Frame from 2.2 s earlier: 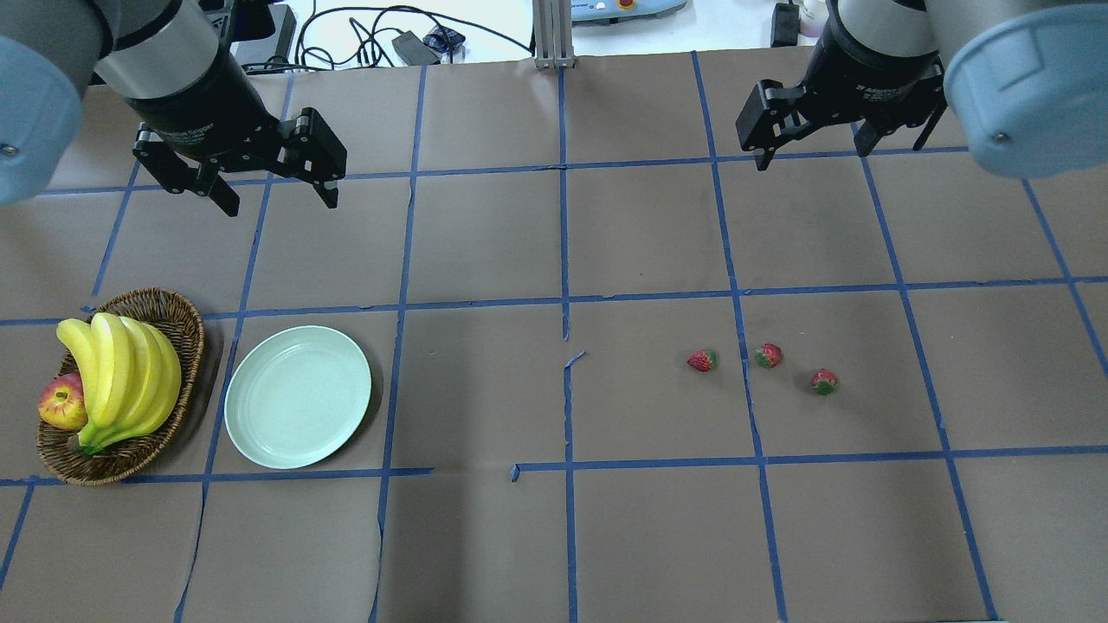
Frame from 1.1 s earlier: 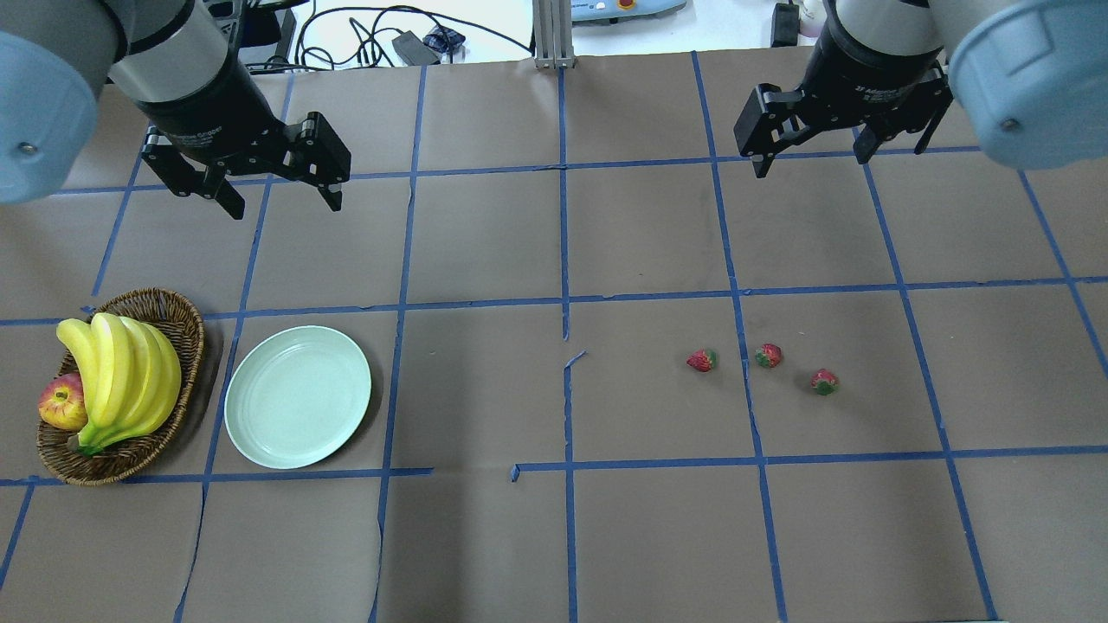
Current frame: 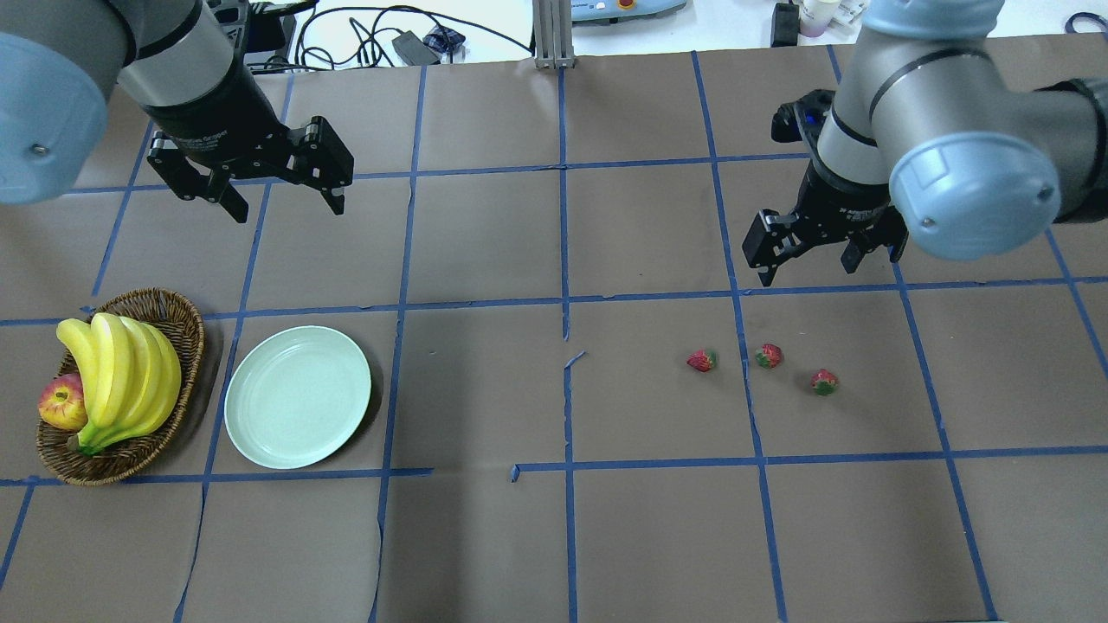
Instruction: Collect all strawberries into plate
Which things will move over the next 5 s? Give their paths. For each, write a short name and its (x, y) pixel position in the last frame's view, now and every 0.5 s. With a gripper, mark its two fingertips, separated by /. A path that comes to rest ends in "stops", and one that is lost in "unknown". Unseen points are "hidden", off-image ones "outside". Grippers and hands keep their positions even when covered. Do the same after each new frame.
red strawberry: (824, 381) (824, 381) (824, 381) (824, 381) (768, 348) (706, 316) (557, 354) (522, 370) stops
robot's right gripper: (768, 279)/(845, 267) (796, 356)/(859, 341) (789, 384)/(848, 369) (800, 388)/(840, 377) (807, 355)/(829, 351) (685, 318)/(709, 316) (543, 354)/(566, 355) (507, 366)/(540, 367) (558, 320)/(623, 317) (708, 319)/(772, 311) (751, 361)/(815, 353)

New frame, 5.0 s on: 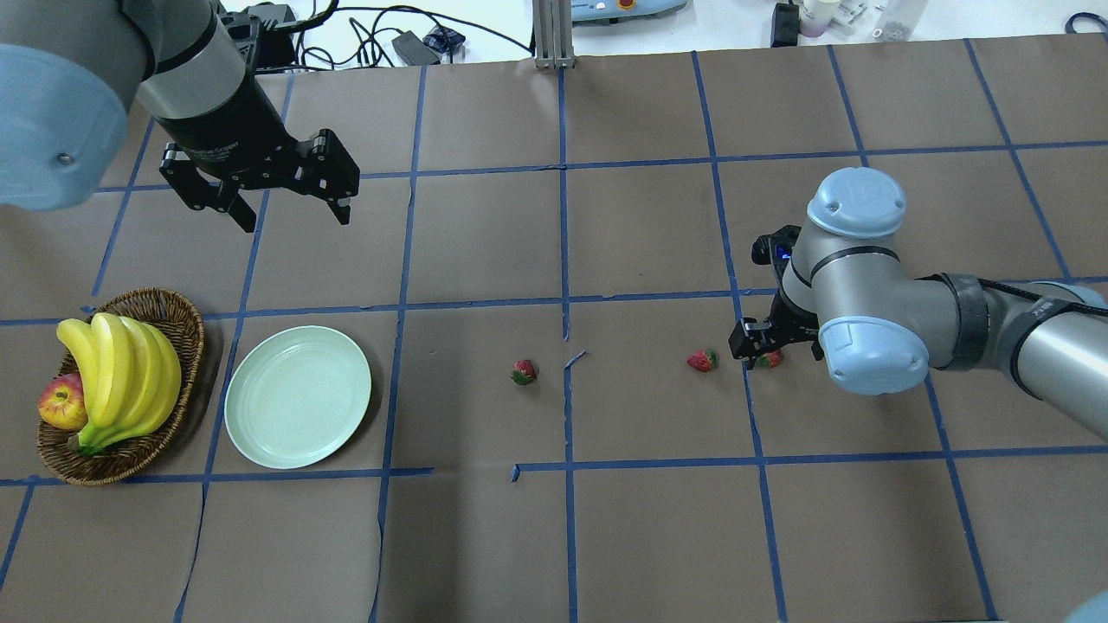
red strawberry: (769, 355) (769, 355) (769, 354) (774, 341) (656, 329) (518, 338) hidden hidden hidden (476, 362) (476, 362)
robot's right gripper: (751, 360)/(815, 352) (754, 366)/(808, 359) (751, 366)/(800, 360) (760, 351)/(784, 347) (662, 316)/(688, 315) (505, 345)/(530, 349) (456, 368)/(479, 372) (459, 369)/(484, 373) (479, 340)/(545, 341) (619, 348)/(686, 340) (670, 366)/(732, 354)

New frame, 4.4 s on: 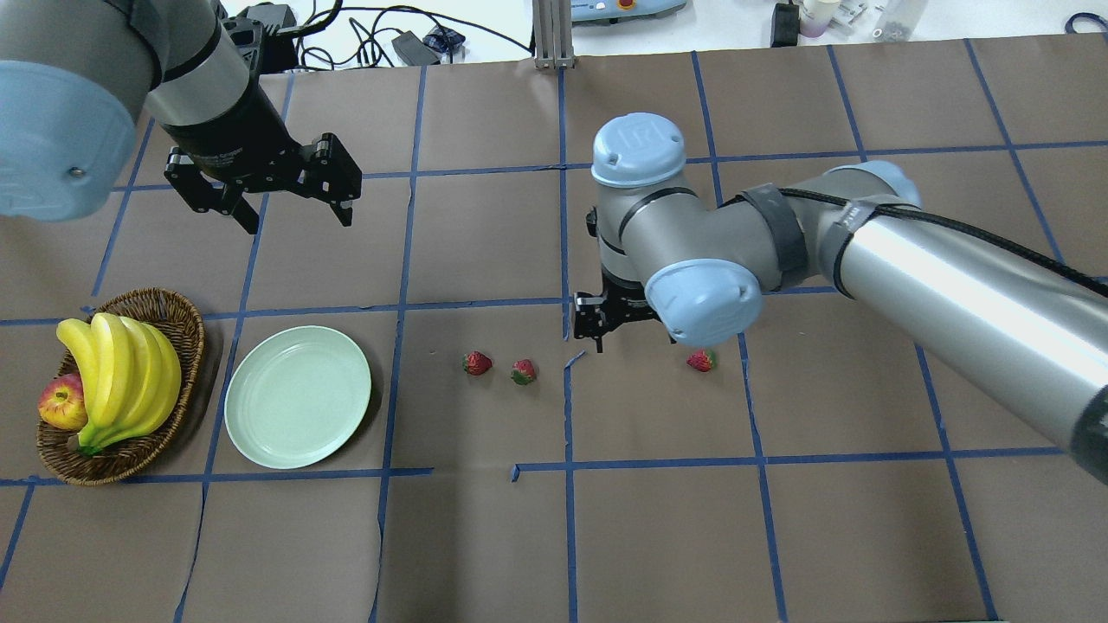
red strawberry: (701, 360) (701, 360) (701, 360) (700, 360) (690, 344) (637, 319) (545, 330) (507, 337) stops
robot's right gripper: (600, 345)/(667, 337) (667, 364)/(730, 353) (678, 374)/(731, 363) (684, 373)/(724, 365) (689, 356)/(712, 352) (630, 322)/(653, 322) (519, 343)/(541, 345) (495, 342)/(518, 345) (483, 320)/(538, 325) (624, 277)/(690, 276) (767, 247)/(843, 233)

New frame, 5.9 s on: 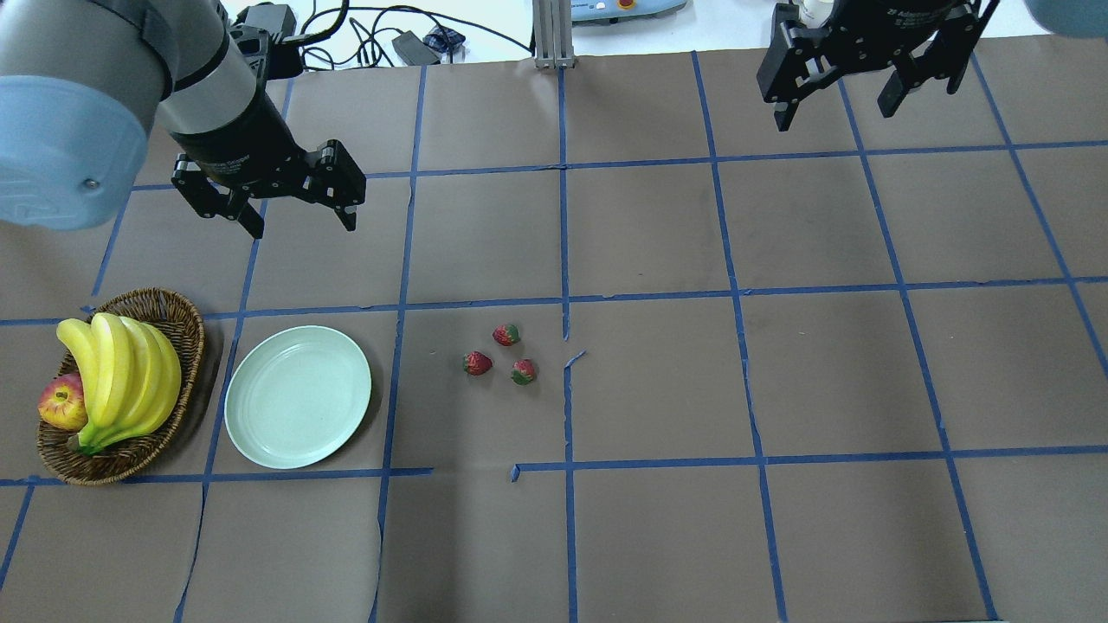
red strawberry: (505, 334) (505, 334) (505, 334) (505, 334) (505, 334) (505, 334) (505, 334) (505, 334) (505, 334) (508, 334) (482, 315)
robot's left gripper: (265, 232)/(350, 224) (265, 231)/(350, 223) (265, 231)/(351, 223) (271, 238)/(356, 230) (338, 262)/(414, 258) (407, 282)/(469, 275) (465, 305)/(518, 299) (485, 328)/(531, 324) (486, 331)/(523, 329) (495, 333)/(523, 332) (493, 299)/(517, 297)
robot's right gripper: (784, 125)/(880, 113) (750, 163)/(844, 156) (746, 146)/(839, 145) (745, 146)/(838, 144) (743, 156)/(835, 154) (741, 167)/(831, 166) stops

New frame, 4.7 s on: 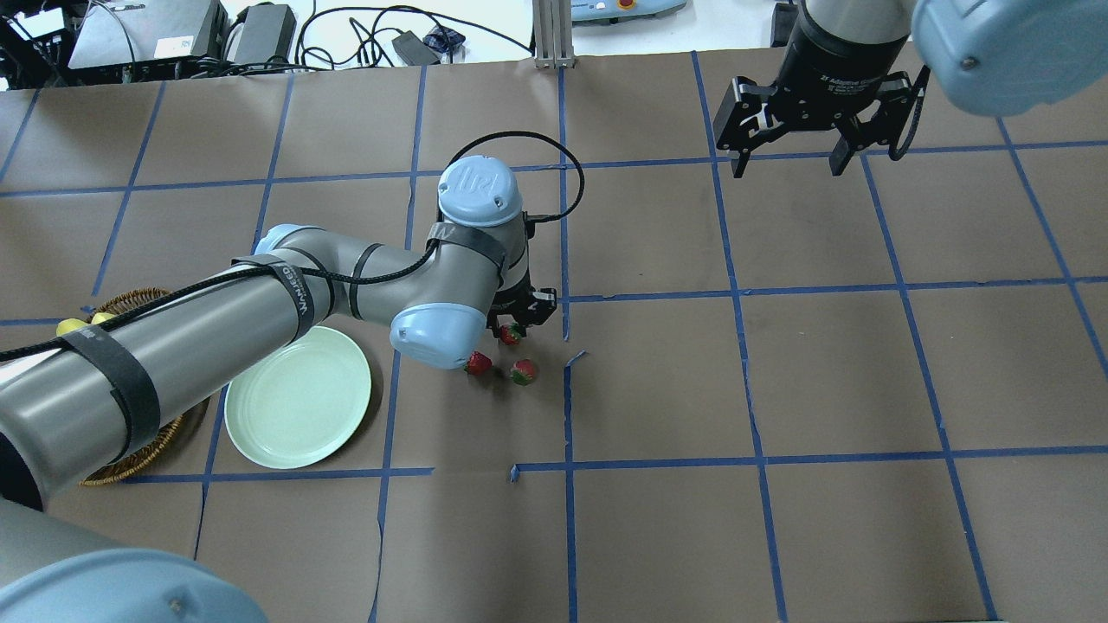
red strawberry: (476, 362) (476, 362) (476, 362) (476, 362) (476, 362) (476, 362) (476, 362) (476, 362) (474, 358) (471, 350) (417, 351)
red strawberry: (509, 334) (465, 303) (385, 322) (335, 360) hidden hidden hidden hidden hidden hidden hidden
robot's left gripper: (498, 329)/(521, 328) (469, 286)/(494, 285) (374, 320)/(400, 322) (311, 367)/(336, 369) (312, 351)/(362, 354) (394, 345)/(457, 332) (430, 357)/(489, 340) (446, 358)/(494, 346) (456, 369)/(496, 359) (462, 357)/(488, 351) (385, 341)/(412, 338)

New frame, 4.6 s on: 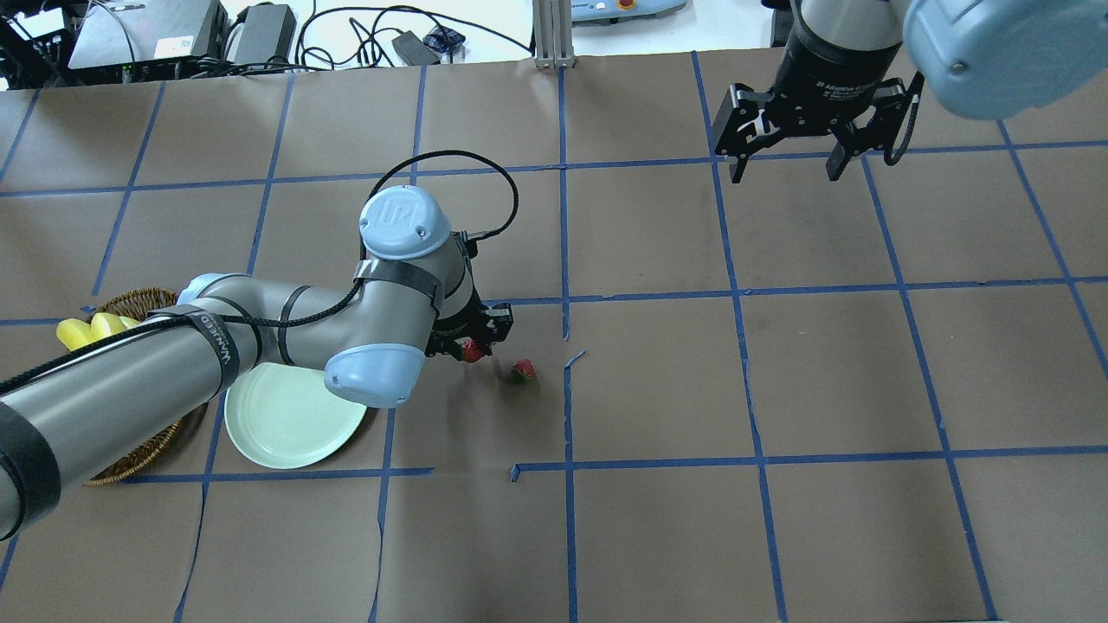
red strawberry: (525, 372) (525, 372) (525, 372) (525, 372) (525, 372) (525, 372) (525, 372) (524, 371) (515, 358) (488, 347) (378, 344)
red strawberry: (471, 350) (410, 352) (350, 354) hidden hidden hidden hidden hidden hidden (320, 355) (320, 355)
robot's left gripper: (459, 355)/(485, 349) (375, 340)/(402, 337) (305, 343)/(334, 342) (297, 356)/(347, 353) (352, 352)/(415, 337) (446, 360)/(506, 341) (485, 363)/(537, 344) (502, 369)/(545, 353) (515, 379)/(534, 373) (487, 341)/(506, 335) (372, 330)/(392, 327)

